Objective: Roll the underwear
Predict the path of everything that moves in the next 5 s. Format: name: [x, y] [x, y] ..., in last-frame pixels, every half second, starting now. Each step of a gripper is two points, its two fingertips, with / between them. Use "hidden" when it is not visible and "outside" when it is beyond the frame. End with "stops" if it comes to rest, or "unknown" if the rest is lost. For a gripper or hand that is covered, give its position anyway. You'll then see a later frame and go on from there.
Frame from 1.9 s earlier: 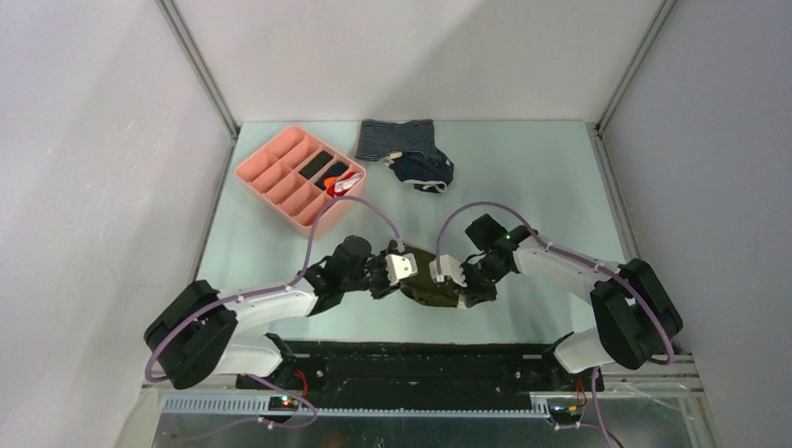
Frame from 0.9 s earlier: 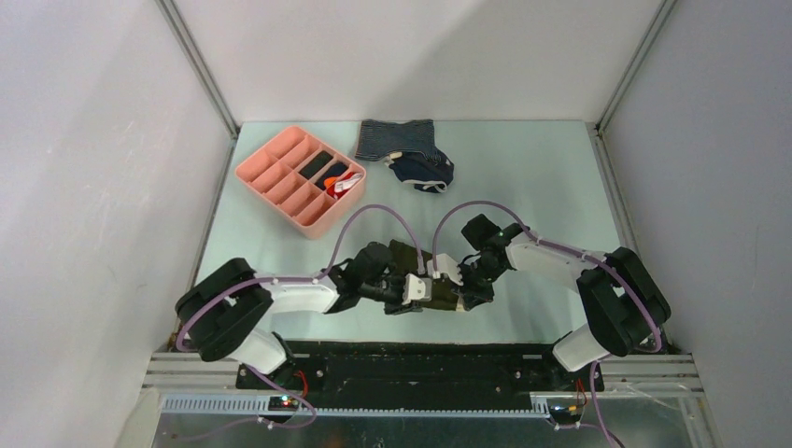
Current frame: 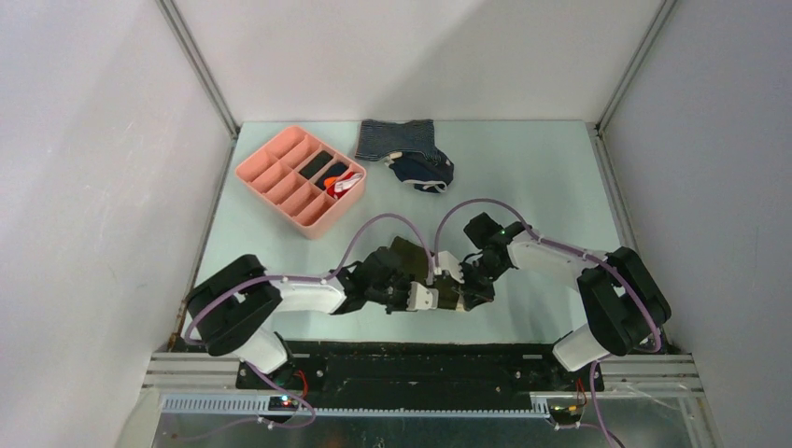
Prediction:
olive green underwear with beige waistband: [427, 275] [431, 267] [428, 258] [428, 248] [425, 251] [430, 271] [433, 268] [436, 262] [435, 256] stops
robot's left gripper: [421, 301]/[421, 301] [424, 275]/[424, 275] [433, 253]/[433, 253] [433, 238]/[433, 238] [431, 243]/[431, 243] [423, 275]/[423, 275] [436, 257]/[436, 257] [440, 253]/[440, 253] [440, 247]/[440, 247] [437, 228]/[444, 236] [457, 241]/[458, 242]
robot's right gripper: [465, 307]/[465, 307] [468, 284]/[468, 284] [471, 270]/[471, 270] [473, 249]/[473, 249] [467, 252]/[467, 252] [469, 282]/[469, 282] [476, 275]/[476, 275] [480, 268]/[480, 268] [479, 260]/[479, 260] stops

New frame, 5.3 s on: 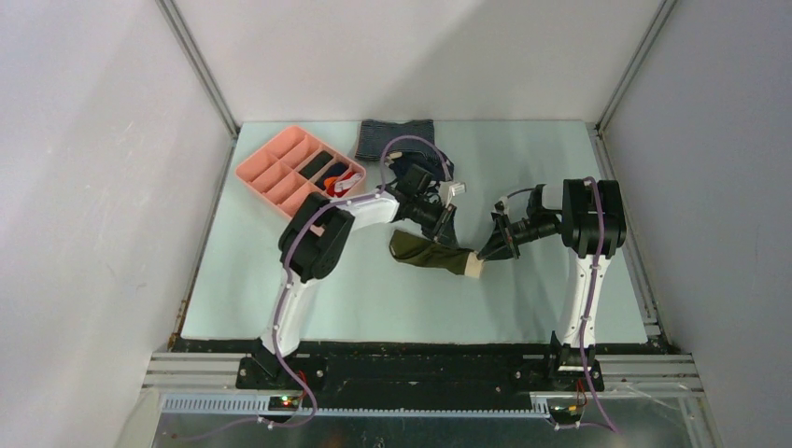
robot's left gripper: [457, 247]/[458, 248] [457, 247]/[458, 248] [457, 248]/[458, 248] [456, 248]/[457, 249] [456, 248]/[457, 248] [456, 248]/[457, 248] [455, 246]/[458, 248] [453, 230]/[456, 231] [433, 256]/[435, 257] [416, 230]/[421, 232] [424, 223]/[428, 225]
robot's right gripper: [478, 259]/[478, 259] [476, 253]/[479, 261] [491, 244]/[500, 254] [473, 254]/[479, 245] [473, 264]/[478, 258] [474, 263]/[475, 263] [478, 261]/[478, 261] [473, 255]/[473, 255] stops

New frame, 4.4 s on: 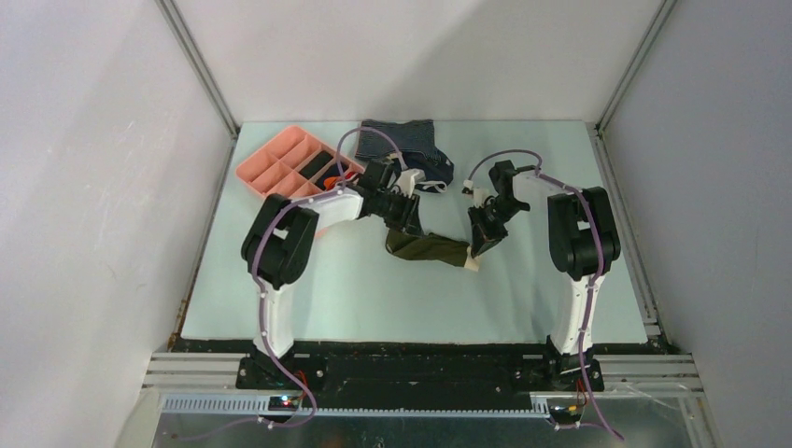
robot's left gripper: [418, 233]/[423, 235] [419, 224]/[423, 226] [445, 253]/[447, 253] [446, 248]/[449, 249] [446, 248]/[449, 249] [439, 239]/[446, 240] [401, 244]/[415, 239] [413, 291]/[424, 285] [428, 281]/[435, 277] [436, 274]/[436, 274] [429, 272]/[429, 272]
robot's right gripper: [473, 255]/[473, 255] [473, 256]/[473, 256] [471, 256]/[474, 256] [470, 248]/[486, 237] [469, 252]/[483, 243] [471, 267]/[471, 267] [453, 284]/[453, 284] [443, 285]/[443, 285] [442, 284]/[442, 284] [449, 269]/[463, 280] [446, 301]/[447, 278]

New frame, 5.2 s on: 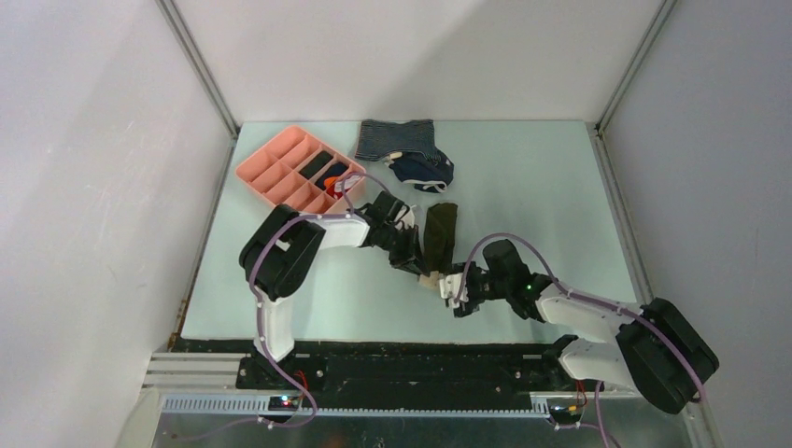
olive green underwear with beige waistband: [438, 245] [439, 249] [439, 250] [441, 248] [445, 255] [449, 261] [450, 262] [452, 262] [455, 263] [457, 265] [453, 270]
robot's left gripper: [428, 275]/[428, 275] [430, 280]/[430, 280] [431, 281]/[431, 281] [417, 274]/[431, 270] [416, 282]/[419, 308] [442, 281]/[441, 302] [444, 287]/[442, 307] [446, 293]/[445, 302] [449, 295]/[449, 295] [449, 301]/[449, 301] [444, 304]/[444, 304]
robot's right gripper: [446, 301]/[443, 276] [441, 297]/[433, 275] [435, 293]/[428, 278] [438, 284]/[438, 284] [444, 293]/[444, 293] [447, 296]/[447, 296] [448, 297]/[448, 297] [449, 299]/[449, 299] [453, 301]/[450, 288] [460, 272]/[477, 240] [473, 264]/[480, 260]

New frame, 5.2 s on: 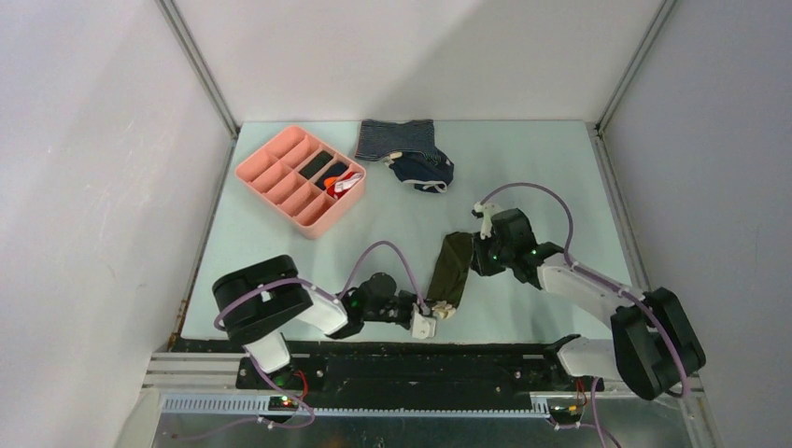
olive green underwear with beige waistband: [450, 272] [431, 276] [435, 270] [439, 266] [446, 264] [451, 255] [451, 255] [450, 253] [446, 251] [436, 262] [440, 275]
robot's left gripper: [436, 307]/[436, 307] [422, 313]/[422, 313] [430, 306]/[430, 306] [441, 307]/[441, 307] [433, 292]/[433, 292] [449, 283]/[449, 283] [451, 283]/[451, 283] [451, 278]/[451, 278] [446, 274]/[452, 268] [391, 221]/[406, 217] [381, 238]/[395, 249]
robot's right gripper: [471, 266]/[474, 265] [438, 269]/[440, 269] [431, 234]/[445, 229] [452, 259]/[462, 249] [467, 276]/[475, 260] [451, 316]/[449, 299] [454, 306]/[452, 289] [452, 294]/[451, 278] [450, 278]/[449, 276] [443, 291]/[443, 289] [447, 296]/[447, 294]

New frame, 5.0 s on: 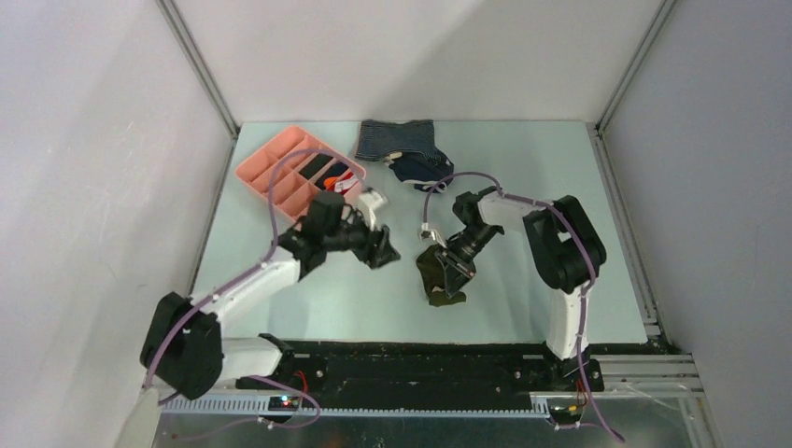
robot's left gripper: [387, 241]/[400, 256] [431, 277]/[431, 303] [435, 279]/[435, 300] [445, 284]/[445, 284] [446, 285]/[446, 285] [447, 284]/[447, 284] [449, 283]/[449, 283] [447, 282]/[447, 282] [435, 274]/[436, 281] [404, 246]/[413, 254] [402, 247]/[411, 263]
robot's right gripper: [447, 295]/[447, 294] [445, 277]/[446, 278] [443, 278]/[444, 279] [441, 269]/[448, 276] [472, 215]/[487, 197] [471, 272]/[484, 240] [458, 288]/[460, 260] [454, 294]/[451, 265] [448, 279]/[448, 277] stops

